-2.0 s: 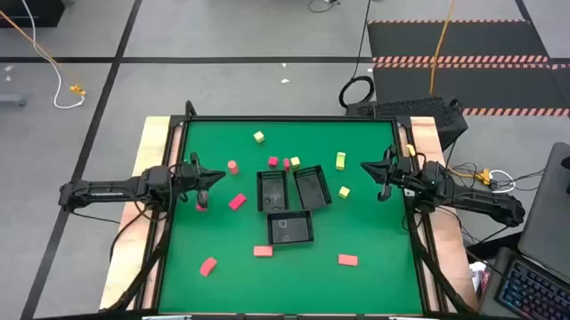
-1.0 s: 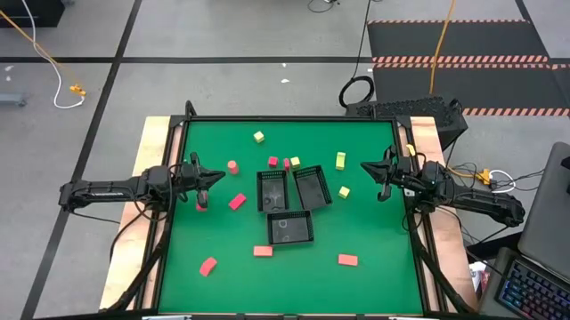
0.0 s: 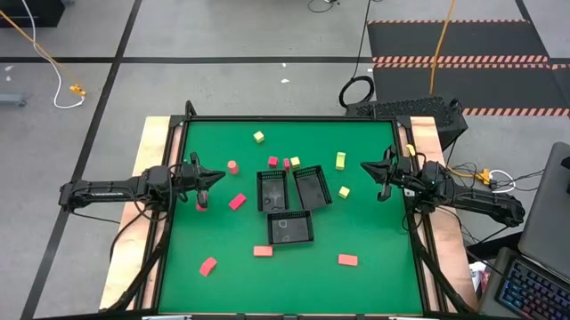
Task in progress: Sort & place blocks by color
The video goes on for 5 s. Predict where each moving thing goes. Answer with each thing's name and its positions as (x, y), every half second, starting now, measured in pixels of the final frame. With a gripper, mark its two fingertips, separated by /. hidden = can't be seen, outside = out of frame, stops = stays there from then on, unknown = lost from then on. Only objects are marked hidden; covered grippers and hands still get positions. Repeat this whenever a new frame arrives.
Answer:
yellow cube: (344, 192) (344, 192) (344, 192) (344, 192) (344, 192) (344, 192) (342, 190) (341, 187) (339, 184) (324, 185) (318, 186)
robot's left gripper: (226, 174)/(227, 175) (224, 168)/(224, 169) (223, 166)/(223, 167) (218, 145)/(223, 155) (236, 143)/(244, 156) (245, 145)/(252, 158) stops
robot's right gripper: (359, 166)/(359, 166) (360, 165)/(360, 165) (362, 163)/(362, 163) (359, 151)/(363, 143) (336, 174)/(344, 163) (344, 192)/(352, 180) (340, 196)/(348, 184) (341, 192)/(345, 186) (337, 185)/(340, 179) (320, 186)/(322, 180) (317, 189)/(319, 183)

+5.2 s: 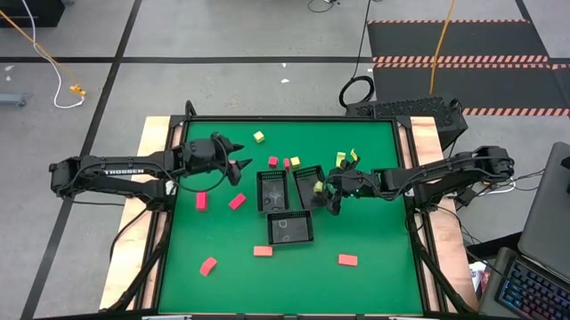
yellow cube: (319, 187) (313, 191) (308, 196) stops
magenta block: (237, 202) (237, 202) (238, 202) (241, 203) (244, 204) (244, 197) (247, 188) (263, 184) (275, 194) stops
robot's left gripper: (245, 148)/(252, 161) (235, 171)/(242, 183) (229, 191)/(237, 203) (235, 197)/(243, 208) (238, 198)/(247, 208) (238, 198)/(244, 206) (250, 186)/(251, 189) (263, 182)/(265, 188) (252, 168)/(259, 180) (231, 159)/(240, 167) (228, 161)/(237, 168)

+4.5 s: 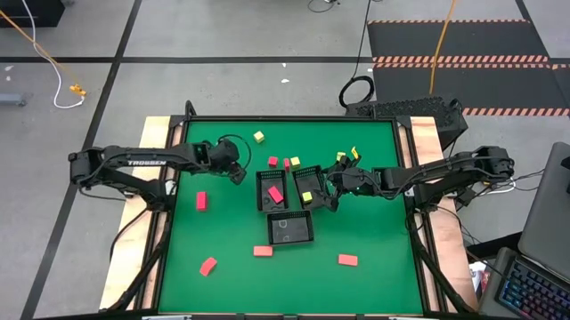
coral cylinder: hidden hidden hidden hidden (278, 209) (286, 224) (294, 225) stops
coral block: (263, 251) (263, 251) (263, 251) (263, 251) (263, 251) (263, 251) (263, 251) (263, 251) (262, 252) (264, 245) (271, 229)
robot's left gripper: (231, 159)/(240, 167) (228, 161)/(237, 168) (234, 162)/(238, 167) (260, 170)/(263, 176) (281, 210)/(282, 217) (285, 212)/(286, 228) (269, 223)/(268, 241) (262, 241)/(260, 260) (262, 243)/(262, 258) (258, 258)/(257, 266) (273, 223)/(273, 231)

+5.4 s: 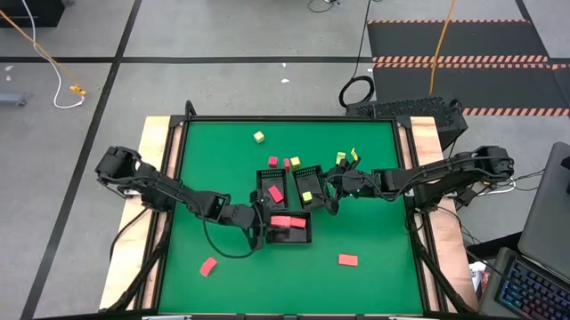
coral block: (347, 260) (347, 260) (347, 260) (347, 260) (347, 258) (338, 249) (312, 237) (299, 232) (294, 232) stops
robot's left gripper: (280, 216)/(280, 229) (280, 209)/(280, 233) (275, 197)/(276, 218) (274, 199)/(275, 218) (273, 199)/(274, 218) (273, 199)/(274, 218) (269, 200)/(271, 218) (266, 203)/(267, 221) (264, 202)/(266, 220) (254, 180)/(262, 195) (203, 182)/(218, 189)
robot's right gripper: (312, 193)/(319, 176) (319, 211)/(321, 193) (345, 254)/(345, 234) (353, 268)/(354, 248) (351, 264)/(352, 253) (343, 256)/(343, 249) (313, 238)/(312, 231) (300, 236)/(300, 228) (300, 236)/(300, 221) (296, 233)/(296, 213) (294, 230)/(295, 210)

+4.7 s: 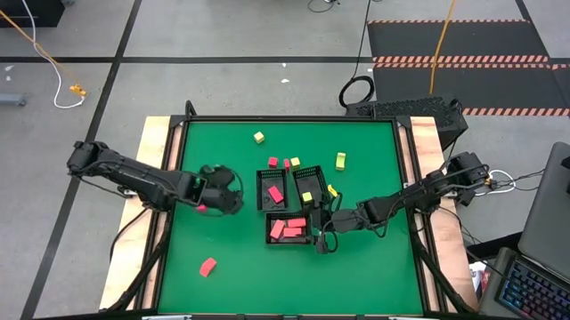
magenta block: (201, 201) (201, 201) hidden hidden hidden (273, 200) stops
robot's left gripper: (228, 179)/(239, 190) (197, 189)/(212, 194) (194, 199)/(208, 203) (226, 201)/(231, 205) (257, 180)/(261, 186) (267, 180)/(274, 193) (256, 198)/(261, 216) (228, 229)/(234, 242) (208, 252)/(218, 263) (205, 263)/(216, 273) (204, 263)/(214, 272)
robot's right gripper: (295, 233)/(296, 213) (295, 231)/(296, 211) (294, 228)/(296, 208) (294, 225)/(296, 206) (293, 218)/(297, 199) (292, 216)/(297, 197) (296, 217)/(301, 198) (295, 216)/(300, 197) (297, 221)/(301, 203) (299, 230)/(302, 211) (300, 232)/(303, 213)

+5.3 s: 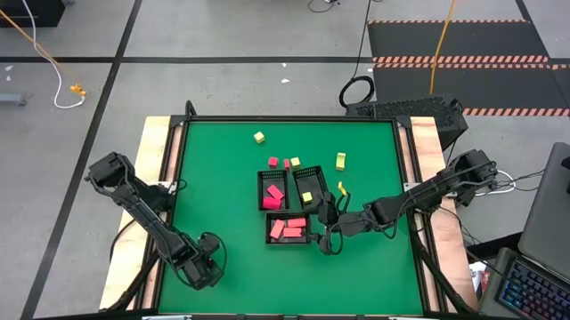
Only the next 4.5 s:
coral block: hidden hidden hidden (269, 237) (280, 231) (286, 227) stops
robot's left gripper: (205, 264)/(210, 269) (219, 259)/(223, 265) (246, 247)/(249, 254) (273, 234)/(275, 242) (286, 223)/(287, 231) (291, 223)/(292, 231) stops
robot's right gripper: (300, 232)/(303, 212) (300, 231)/(303, 212) (301, 231)/(304, 212) (304, 231)/(307, 213) (311, 229)/(315, 210) stops

